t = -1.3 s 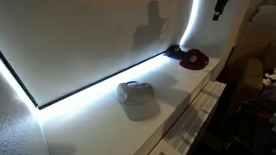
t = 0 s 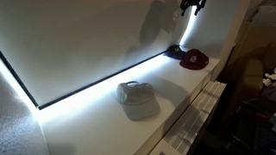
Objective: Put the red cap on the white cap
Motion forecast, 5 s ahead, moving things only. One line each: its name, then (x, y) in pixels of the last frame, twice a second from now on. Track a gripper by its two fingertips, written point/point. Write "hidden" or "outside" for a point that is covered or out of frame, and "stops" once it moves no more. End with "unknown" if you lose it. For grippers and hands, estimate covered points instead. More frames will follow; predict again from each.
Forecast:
red cap: (194, 59) (194, 59) (194, 59) (194, 59) (194, 59) (194, 60) (194, 60) (195, 60) (195, 61) (195, 52) (195, 42)
gripper: (195, 15)/(183, 16) (194, 17)/(182, 17) (197, 41)/(186, 43) (197, 43)/(185, 45) (199, 50)/(188, 51) (199, 54)/(188, 56) (199, 55)/(188, 56) (199, 55)/(188, 56) (196, 56)/(189, 56) (194, 52)/(192, 52) (193, 35)/(192, 35)

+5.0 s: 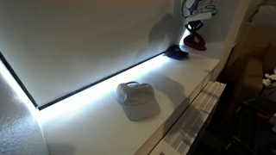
red cap: (195, 42) (178, 49) (176, 49) (178, 49) (177, 47) (171, 40) (165, 33) (147, 33) (139, 49) (139, 57) (136, 65)
gripper: (193, 35)/(192, 35) (174, 41)/(174, 42) (172, 44)/(172, 45) (175, 45)/(175, 46) (176, 42)/(176, 43) (198, 30)/(197, 30) (176, 25)/(175, 26) (150, 25)/(149, 25) (141, 47)/(141, 48) (143, 55)/(142, 56) (134, 55)/(134, 56)

